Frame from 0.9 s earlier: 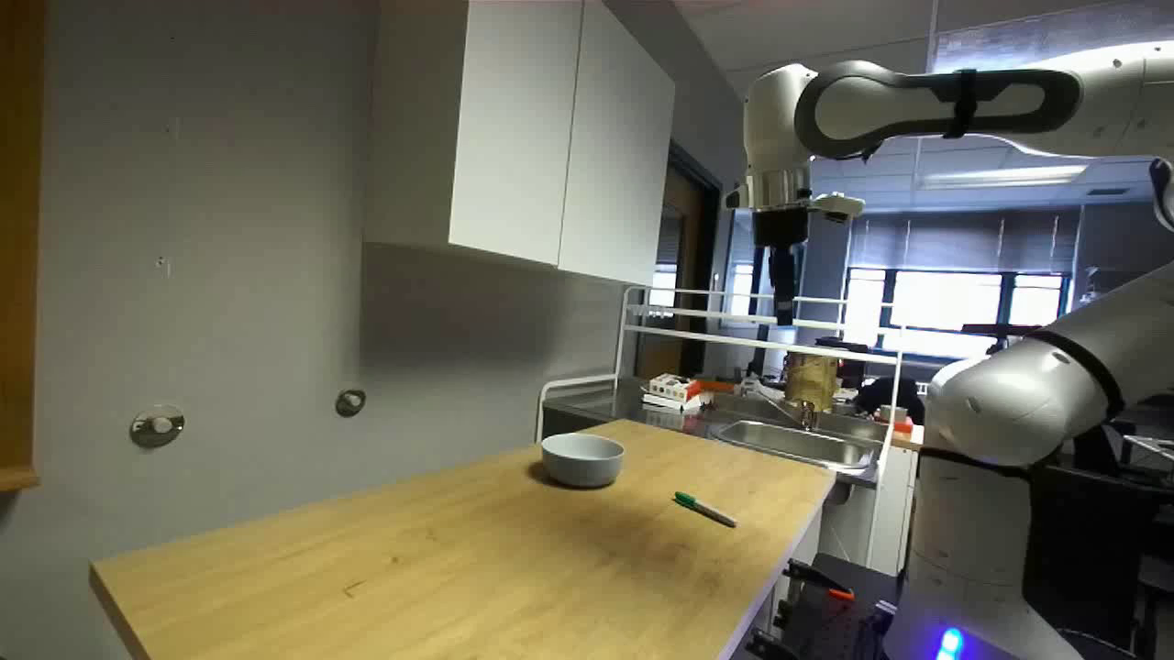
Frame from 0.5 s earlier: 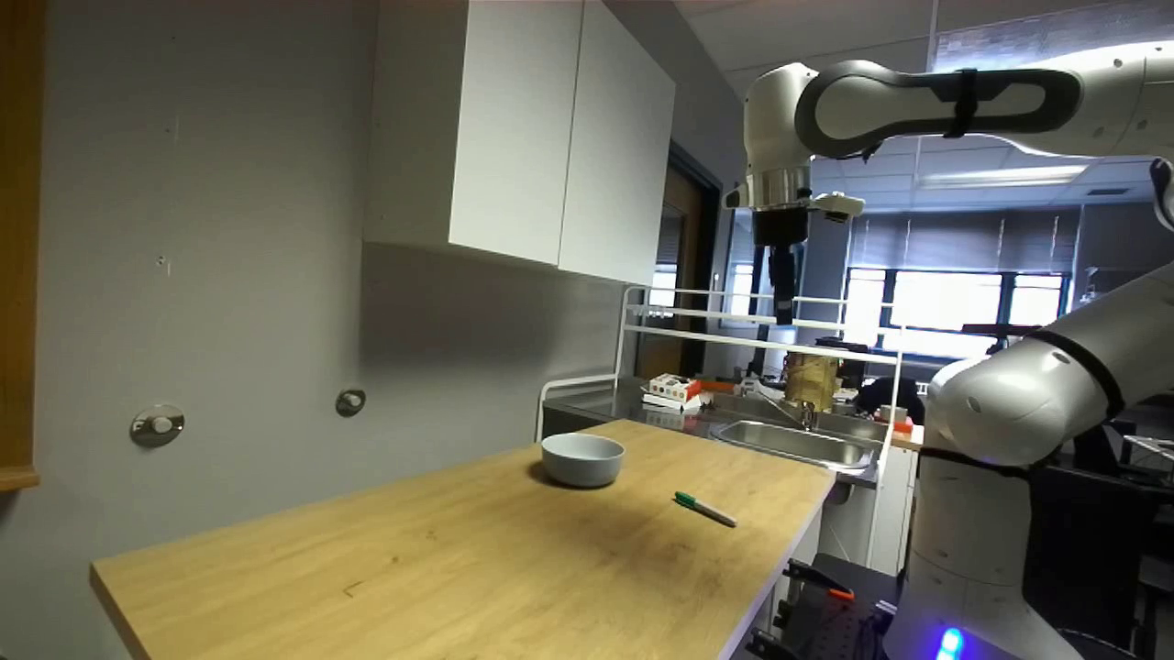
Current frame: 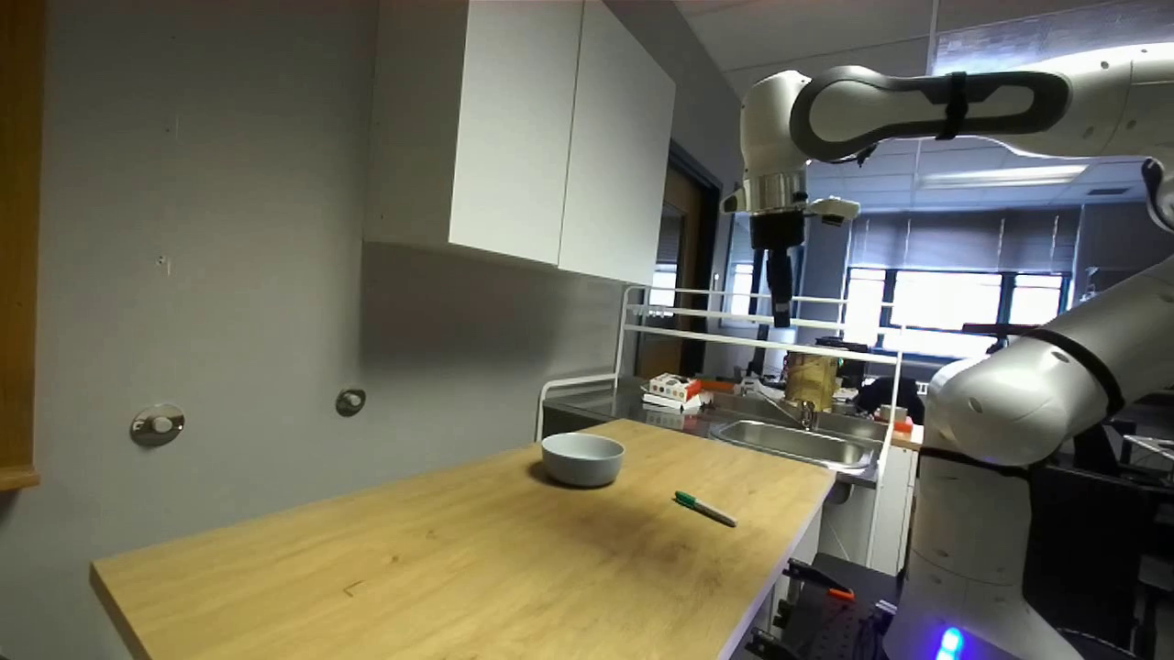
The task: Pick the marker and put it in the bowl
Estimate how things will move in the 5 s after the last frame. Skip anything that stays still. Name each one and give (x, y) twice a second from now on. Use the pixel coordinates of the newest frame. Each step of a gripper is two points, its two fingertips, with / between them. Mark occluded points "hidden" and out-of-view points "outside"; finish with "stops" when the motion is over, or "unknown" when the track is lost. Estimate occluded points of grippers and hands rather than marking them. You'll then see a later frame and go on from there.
green-capped marker: (704, 510) (704, 510) (704, 510) (704, 510) (704, 510) (704, 510) (704, 510) (694, 489) (670, 446) (647, 402) (615, 390)
gripper: (779, 313)/(780, 324) (748, 357)/(740, 359) (719, 402)/(695, 396) (710, 438)/(677, 433) (722, 465)/(686, 462) (730, 489)/(695, 488) (729, 509)/(698, 511) (714, 509)/(704, 509) (693, 483)/(687, 483) (662, 408)/(656, 408) (616, 383)/(609, 382)

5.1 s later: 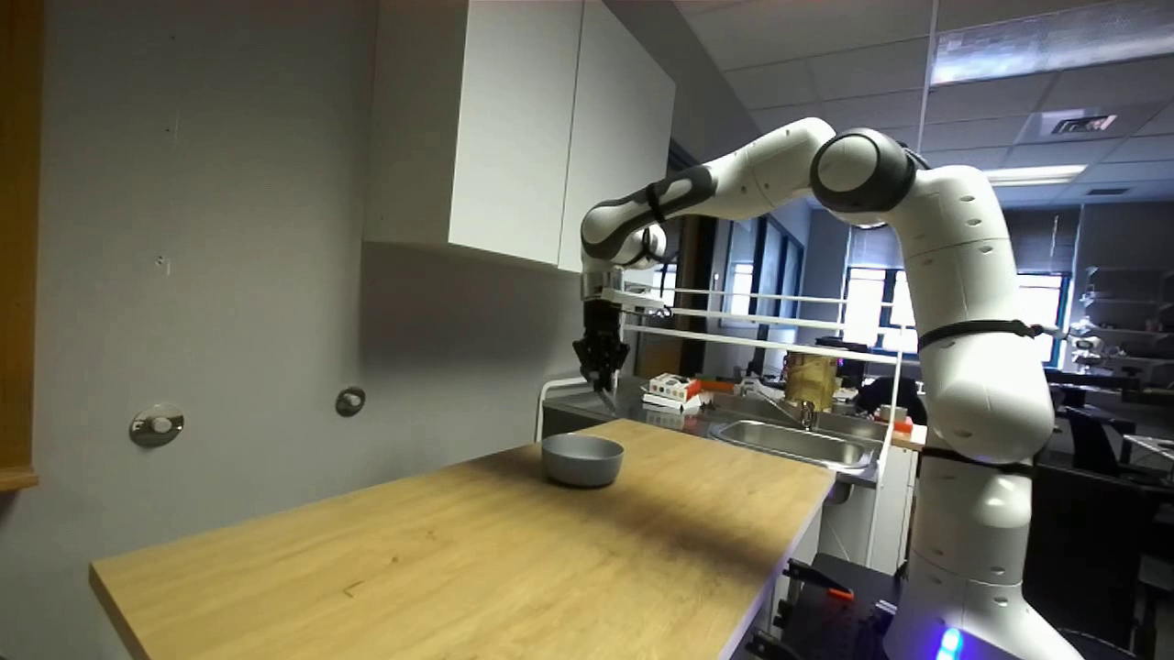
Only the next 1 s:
green-capped marker: (604, 394) (585, 422) hidden
gripper: (606, 390)/(600, 390) (591, 421)/(584, 422) (600, 421)/(584, 423)

